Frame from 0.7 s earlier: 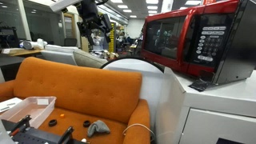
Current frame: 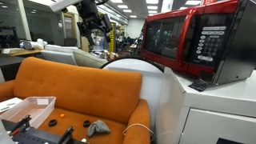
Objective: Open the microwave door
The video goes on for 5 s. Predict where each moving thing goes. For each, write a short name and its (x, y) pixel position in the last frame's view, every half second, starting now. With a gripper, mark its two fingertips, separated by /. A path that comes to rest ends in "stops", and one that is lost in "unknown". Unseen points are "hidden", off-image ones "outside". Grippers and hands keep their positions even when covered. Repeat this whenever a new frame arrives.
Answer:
black robot gripper: (92, 44)/(109, 42) (101, 43)/(117, 40) (111, 41)/(125, 38) (120, 40)/(134, 37) (130, 38)/(144, 36) (139, 37)/(154, 35) (144, 36)/(159, 35) (147, 36)/(163, 36) (157, 37)/(175, 37) (167, 39)/(185, 36) (171, 42)/(189, 38)

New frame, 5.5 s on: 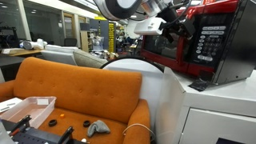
red microwave door: (168, 39) (168, 39) (168, 39) (168, 39) (167, 39) (165, 38) (158, 37) (150, 36) (141, 36) (132, 35) (129, 35)
black robot gripper: (172, 42)/(190, 39) (175, 44)/(186, 42) (179, 44)/(184, 42) (178, 44)/(184, 42) (178, 44)/(183, 42) (170, 44)/(176, 43) (154, 47)/(159, 46) (140, 49)/(145, 48) (127, 49)/(133, 47) (115, 49)/(120, 47) (93, 47)/(104, 48)

